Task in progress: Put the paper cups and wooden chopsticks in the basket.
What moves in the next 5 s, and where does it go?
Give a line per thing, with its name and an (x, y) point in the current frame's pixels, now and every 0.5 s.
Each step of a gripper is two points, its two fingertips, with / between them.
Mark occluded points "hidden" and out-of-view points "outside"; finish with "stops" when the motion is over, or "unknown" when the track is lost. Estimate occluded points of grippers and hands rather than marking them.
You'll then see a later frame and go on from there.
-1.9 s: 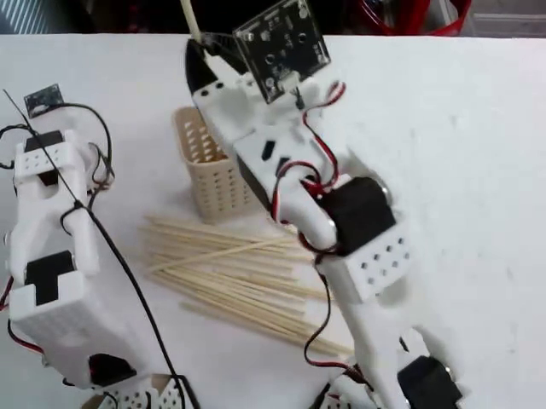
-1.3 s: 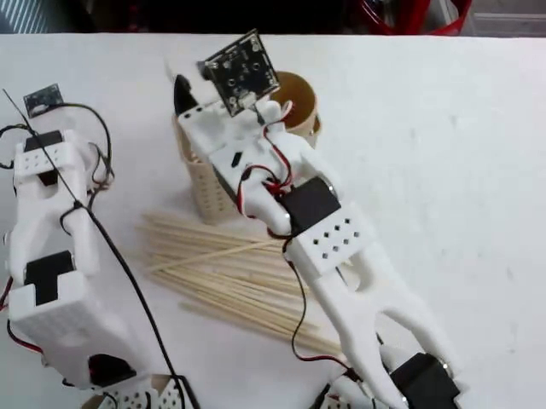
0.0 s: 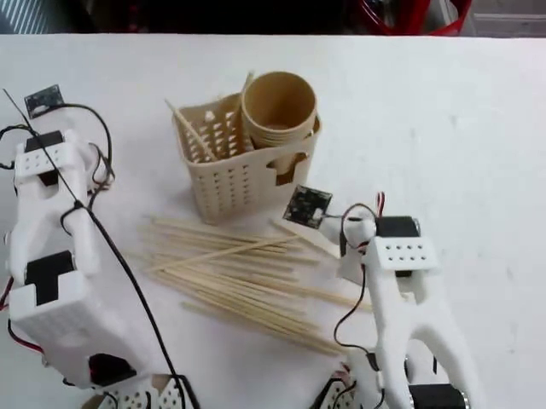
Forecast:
wooden chopstick: (343, 255) (345, 252) (357, 244) (347, 234) (273, 153) (210, 87) (195, 104) (196, 140) stops
right gripper: (333, 259)/(343, 241) (335, 252)/(341, 243) (349, 244)/(353, 238) (342, 236)/(347, 229) (267, 153)/(275, 147) (200, 82)/(210, 78) (195, 86)/(211, 78) (216, 133)/(236, 119) (240, 241)/(250, 221) (234, 254)/(241, 233) (229, 268)/(232, 246)

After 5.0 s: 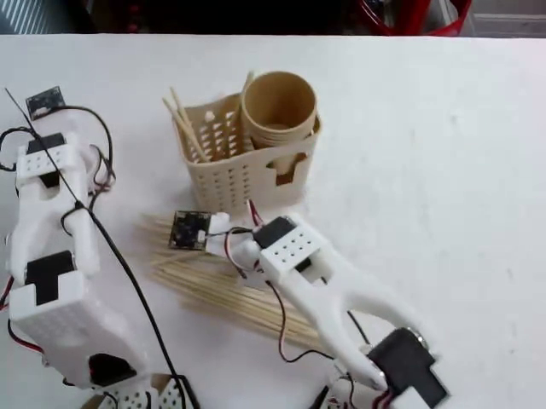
wooden chopstick: (224, 251) (224, 249) (225, 245) (227, 239) (227, 240) (227, 240) (230, 250) stops
wooden chopstick: (224, 232) (224, 232) (224, 232) (224, 232) (224, 232) (224, 232) (221, 234) hidden (226, 126) (207, 95) (205, 85)
right gripper: (229, 268)/(232, 246) (223, 261)/(226, 240) (226, 252)/(228, 237) (241, 241)/(244, 230) (241, 236)/(246, 219) (228, 240)/(233, 221) (230, 240)/(232, 231) (242, 243)/(244, 236) (242, 184)/(249, 177) (208, 106)/(217, 100) (202, 96)/(212, 92)

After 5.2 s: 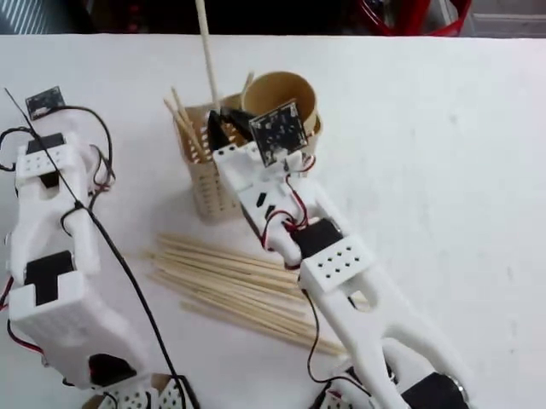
wooden chopstick: (213, 92) (205, 137) stops
wooden chopstick: (235, 297) (235, 297) (235, 297) (235, 297) (235, 297) (236, 294) (241, 275) (239, 232) (220, 187) (181, 84) (199, 101)
wooden chopstick: (225, 303) (225, 303) (225, 303) (225, 303) (225, 303) (224, 316) (218, 343) stops
left gripper: (93, 180)/(83, 181) (93, 177)/(83, 179) (109, 183)/(97, 170) (162, 241)/(157, 221) (212, 290)/(213, 262) (217, 291)/(218, 270) (217, 277)/(218, 270) (213, 236)/(213, 228) (204, 199)/(200, 191) (178, 100)/(171, 96) (198, 103)/(186, 99)
right gripper: (212, 111)/(222, 107) (235, 131)/(248, 127) (318, 267)/(327, 258) (326, 270)/(334, 261) (332, 272)/(340, 263) (342, 267)/(351, 258) (342, 267)/(351, 258) (346, 264)/(355, 256) stops

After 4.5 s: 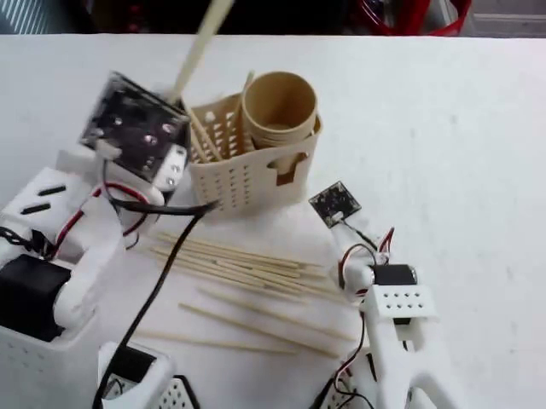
wooden chopstick: (181, 84) (199, 101) (218, 118) (233, 133) stops
wooden chopstick: (258, 331) (258, 331) (258, 331) (258, 331) (258, 331) (258, 331) (258, 331) hidden (258, 331) (263, 322) (268, 314)
left gripper: (178, 100)/(171, 96) (198, 103)/(186, 99) (217, 107)/(202, 102) (213, 112)/(194, 108) (112, 125)/(93, 125) (62, 146)/(45, 150) (55, 152)/(38, 158) (49, 141)/(32, 148) (46, 140)/(29, 147) stops
right gripper: (348, 263)/(357, 255) (348, 263)/(357, 255) (348, 263)/(357, 255) (346, 262)/(355, 253) (336, 256)/(345, 246) (274, 281)/(280, 266) (218, 325)/(220, 302) (217, 335)/(218, 308) (217, 323)/(221, 296) (223, 314)/(227, 296) (230, 305)/(233, 296)

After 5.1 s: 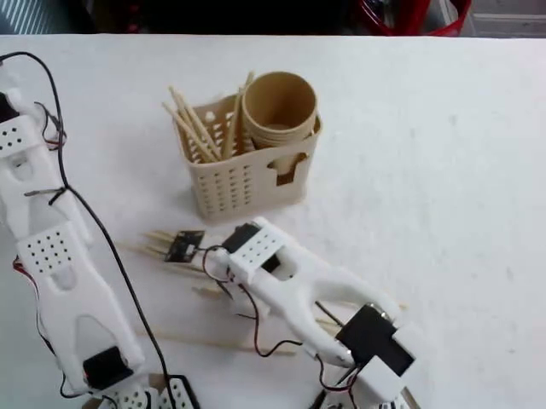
wooden chopstick: (269, 313) (230, 203) (192, 93) (182, 71) (191, 107) (199, 136) stops
wooden chopstick: (274, 309) (234, 200) (195, 91) (183, 70) (190, 108) (195, 138) stops
wooden chopstick: (218, 343) (218, 343) (218, 343) (218, 343) (218, 343) (218, 343) (218, 343) (218, 343) (218, 343) hidden (220, 196)
left gripper: (45, 140)/(28, 147) (52, 135)/(35, 142) (59, 131)/(42, 137) (64, 135)/(48, 136) (69, 143)/(53, 138) (98, 188)/(85, 174) (172, 298)/(170, 279) (202, 338)/(204, 317) (211, 332)/(210, 317) (212, 305)/(211, 300) (225, 234)/(221, 227)
right gripper: (231, 303)/(234, 296) (204, 194)/(212, 187) (177, 85)/(190, 79) (203, 86)/(218, 78) (265, 160)/(279, 149) (320, 232)/(332, 218) (332, 262)/(345, 249) (334, 270)/(347, 256) stops

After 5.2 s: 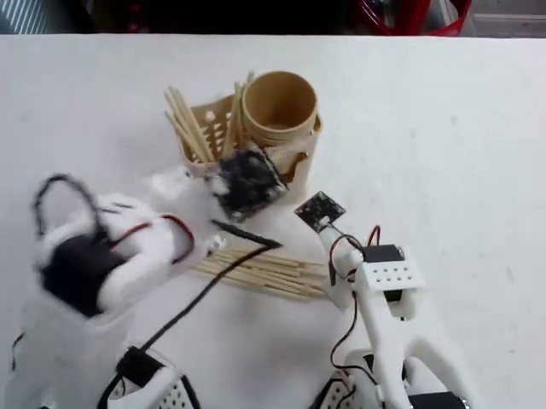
wooden chopstick: (234, 251) (234, 251) (234, 251) (234, 251) (234, 251) (234, 249) (234, 248) (234, 245) (236, 238) (200, 173) (176, 94)
wooden chopstick: (220, 196) (198, 27) (206, 64) (227, 100) (238, 115) stops
left gripper: (233, 191)/(228, 184) (203, 28)/(193, 26) (208, 59)/(190, 58) (149, 57)/(129, 61) (95, 103)/(76, 108) (87, 150)/(69, 153) (90, 165)/(72, 169) (92, 177)/(75, 182) stops
right gripper: (333, 273)/(346, 260) (333, 273)/(346, 260) (333, 273)/(346, 260) (333, 273)/(346, 260) (315, 251)/(328, 237) (286, 240)/(296, 225) (257, 247)/(263, 232) (234, 250)/(236, 238) (240, 243)/(242, 235) (218, 190)/(222, 182) (180, 101)/(190, 94)

